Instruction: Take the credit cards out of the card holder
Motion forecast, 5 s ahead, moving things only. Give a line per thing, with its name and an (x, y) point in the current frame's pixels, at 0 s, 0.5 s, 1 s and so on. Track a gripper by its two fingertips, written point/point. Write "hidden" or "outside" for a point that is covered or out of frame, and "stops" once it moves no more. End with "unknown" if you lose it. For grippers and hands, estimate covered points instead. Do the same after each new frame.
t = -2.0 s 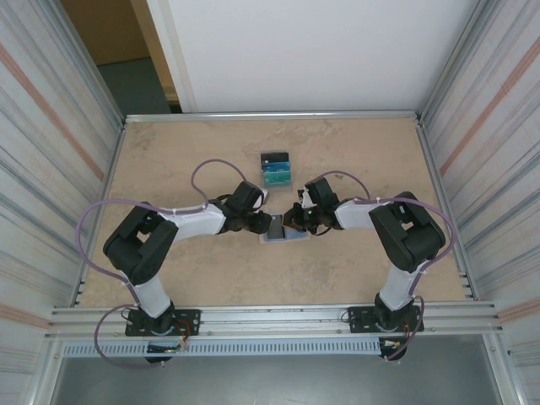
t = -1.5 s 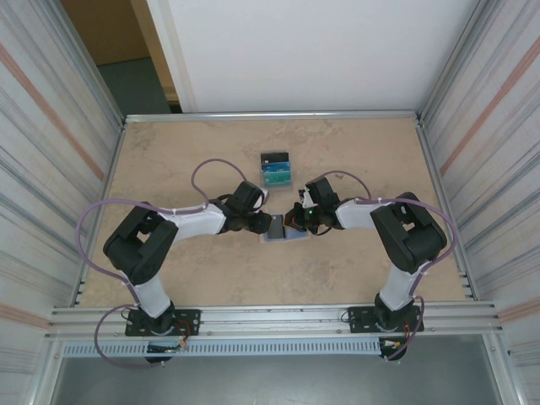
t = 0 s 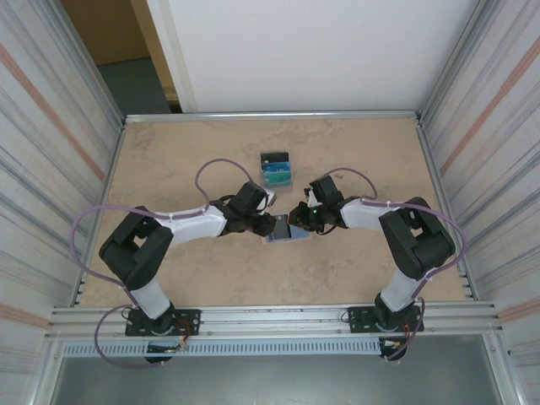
black credit card: (281, 227) (281, 227) (281, 227) (281, 227) (280, 227) (286, 226) (291, 226) (294, 225) (297, 224) (300, 222) (303, 219)
robot's left gripper: (265, 221)/(273, 224) (268, 223)/(273, 225) (268, 223)/(272, 225) (268, 223)/(271, 224) (268, 223)/(271, 224) (269, 223)/(270, 223) (269, 223)/(269, 223) (280, 218)/(281, 219) (283, 226)/(284, 227) stops
robot's right gripper: (290, 220)/(294, 222) (288, 217)/(291, 219) (288, 218)/(291, 220) (287, 219)/(289, 220) (287, 219)/(287, 220) (294, 220)/(294, 220) (300, 218)/(301, 218) (302, 218)/(302, 218) (305, 215)/(305, 215) (300, 216)/(303, 218) (301, 218)/(301, 218)

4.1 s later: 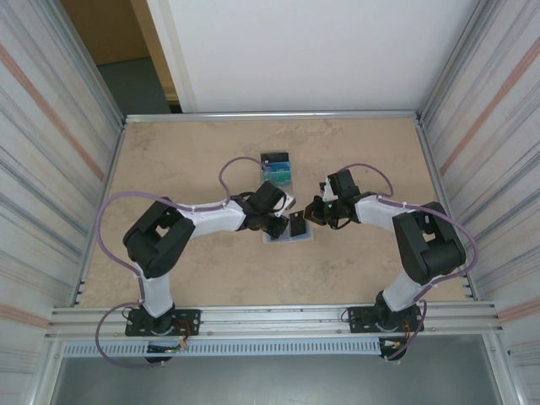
black credit card: (298, 224) (301, 221) (303, 219) (300, 217) (293, 215) (289, 212) (285, 209) (286, 194) (285, 184) (286, 187) (288, 195)
robot's left gripper: (283, 226)/(284, 227) (284, 226)/(285, 227) (280, 224)/(286, 227) (260, 189)/(277, 200) (275, 195)/(282, 210) (283, 213)/(283, 214) (284, 211)/(284, 211) (275, 193)/(275, 193) (277, 186)/(277, 186) (278, 189)/(278, 189) (276, 188)/(279, 194)
robot's right gripper: (305, 215)/(306, 215) (299, 216)/(302, 218) (303, 218)/(303, 218) (302, 208)/(302, 208) (294, 207)/(294, 207) (289, 211)/(289, 211) (294, 207)/(303, 199) (297, 201)/(308, 197) (281, 198)/(287, 192) (285, 193)/(288, 189) (290, 194)/(290, 194)

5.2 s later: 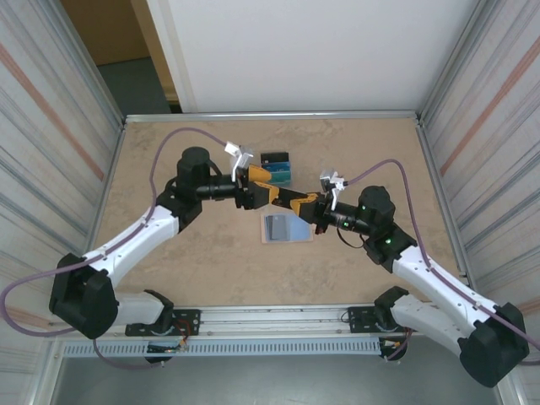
black credit card: (289, 199) (291, 210) (289, 204) (279, 171) (273, 150) (275, 155) stops
robot's left gripper: (271, 177)/(278, 191) (284, 190)/(285, 208) (287, 207)/(287, 208) (275, 170)/(275, 170) (272, 147)/(272, 147) (276, 151)/(276, 151) (274, 152)/(274, 152) (274, 152)/(274, 155) (273, 152)/(274, 157) (243, 143)/(262, 166) (209, 165)/(237, 174)
robot's right gripper: (292, 199)/(292, 199) (293, 209)/(293, 209) (291, 213)/(295, 207) (297, 200)/(320, 186) (311, 186)/(338, 182) (316, 182)/(344, 181) (317, 181)/(345, 181) (317, 181)/(345, 181) (313, 185)/(342, 184) (292, 202)/(313, 199) (273, 220)/(288, 217)

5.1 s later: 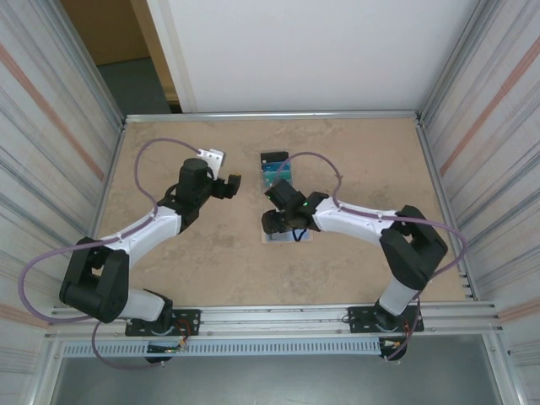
robot's left gripper: (207, 166)/(235, 174) (204, 168)/(233, 174) (204, 170)/(233, 176) (200, 165)/(230, 170) (210, 170)/(239, 178) (238, 197)/(264, 212) (243, 210)/(267, 224) stops
robot's right gripper: (269, 222)/(283, 219) (270, 230)/(283, 226) (278, 228)/(285, 226) (289, 222)/(296, 221) (310, 221)/(315, 222) (303, 214)/(308, 215) (290, 225)/(293, 226) (286, 221)/(289, 222) stops

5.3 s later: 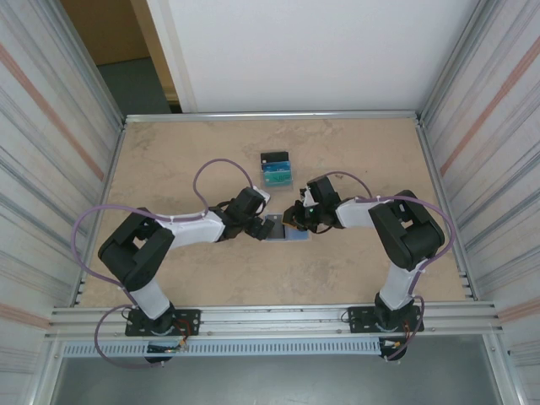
black credit card: (275, 227) (273, 225) (275, 225) (275, 224) (276, 224) (277, 224) (278, 224) (280, 224) (285, 225) (296, 226) (296, 227)
robot's left gripper: (243, 209)/(267, 224) (242, 209)/(266, 223) (243, 209)/(267, 223) (243, 208)/(267, 223) (244, 208)/(268, 223) (244, 208)/(268, 223) (244, 208)/(268, 222) (244, 208)/(268, 222) (244, 208)/(268, 222) (243, 210)/(268, 224) (255, 211)/(278, 227)
robot's right gripper: (283, 220)/(285, 221) (282, 217)/(282, 218) (284, 217)/(285, 219) (281, 217)/(283, 220) (282, 217)/(284, 220) (283, 217)/(285, 218) (286, 216)/(287, 218) (288, 218)/(289, 218) (293, 219)/(294, 220) (304, 219)/(304, 219) (303, 220)/(305, 221)

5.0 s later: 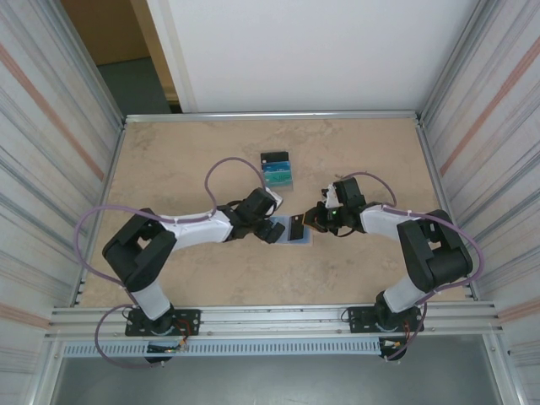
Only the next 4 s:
black credit card: (296, 227) (294, 228) (294, 226) (304, 213) (296, 211) (290, 212) (285, 211) (280, 200) (276, 186)
robot's left gripper: (254, 211)/(277, 227) (258, 211)/(280, 228) (257, 211)/(280, 228) (246, 189)/(271, 204) (257, 182)/(272, 200) (279, 195)/(281, 212) (285, 215)/(285, 216) (274, 203)/(274, 203) (270, 186)/(270, 186)
robot's right gripper: (303, 220)/(305, 221) (299, 221)/(302, 223) (297, 220)/(298, 221) (305, 207)/(306, 207) (296, 203)/(296, 203) (288, 208)/(288, 208) (285, 211)/(289, 206) (294, 202)/(303, 197) (280, 195)/(287, 190)

